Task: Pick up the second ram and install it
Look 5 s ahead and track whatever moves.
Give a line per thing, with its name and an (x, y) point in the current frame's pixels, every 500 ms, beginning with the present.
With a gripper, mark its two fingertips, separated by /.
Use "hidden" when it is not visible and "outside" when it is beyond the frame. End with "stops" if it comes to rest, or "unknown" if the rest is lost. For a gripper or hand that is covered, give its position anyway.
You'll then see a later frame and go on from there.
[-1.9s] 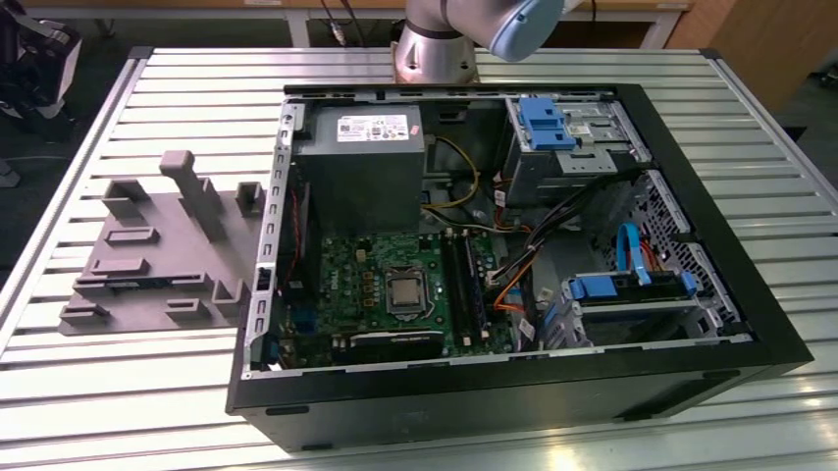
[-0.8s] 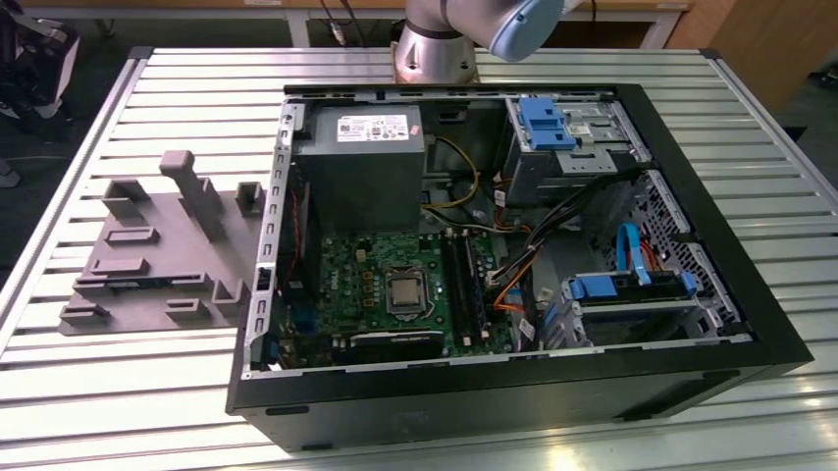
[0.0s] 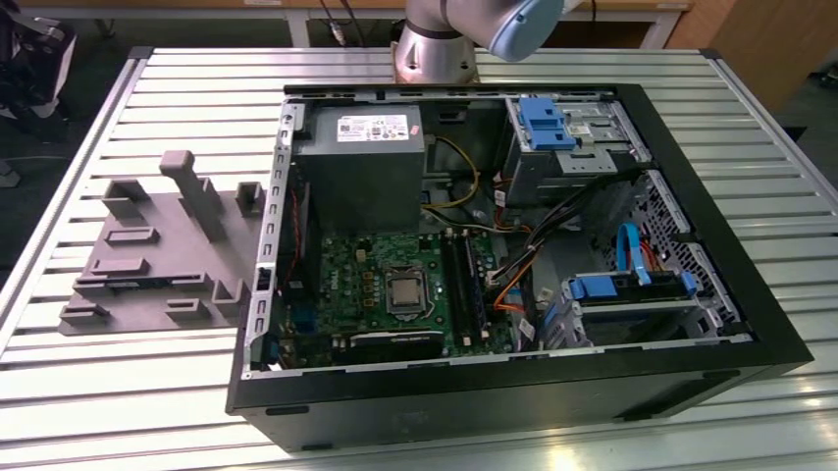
gripper: (66, 148)/(65, 148) (63, 148)/(63, 148) (61, 148)/(61, 148) (60, 148)/(59, 148) (57, 148)/(56, 148) (55, 148)/(54, 148) (52, 148)/(52, 148) (50, 148)/(49, 148) (48, 148)/(47, 148) stops

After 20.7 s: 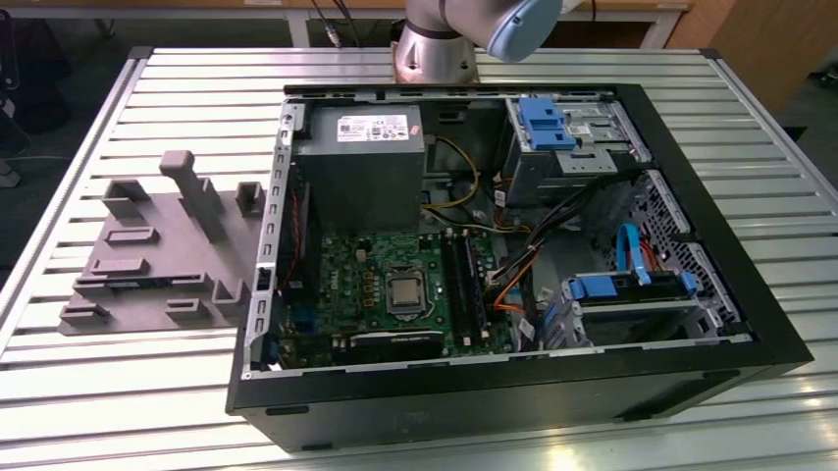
gripper: (25, 158)/(24, 159) (25, 158)/(24, 159) (28, 158)/(23, 165) (36, 160)/(25, 175) (45, 164)/(28, 187) (49, 172)/(32, 195) (51, 176)/(34, 198) stops

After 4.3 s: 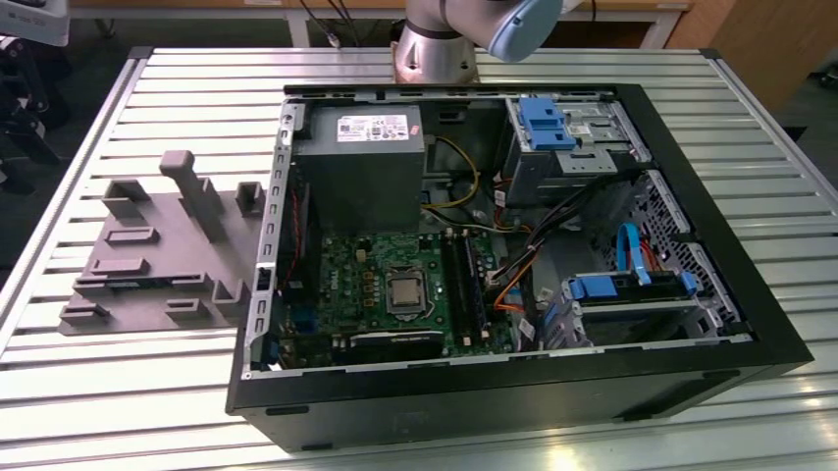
gripper: (52, 176)/(35, 199) (53, 173)/(32, 202) (55, 174)/(34, 203) (59, 181)/(39, 209) (63, 188)/(44, 217) (65, 190)/(47, 219) (65, 191)/(47, 219) (67, 191)/(49, 220) (72, 195)/(54, 223) stops

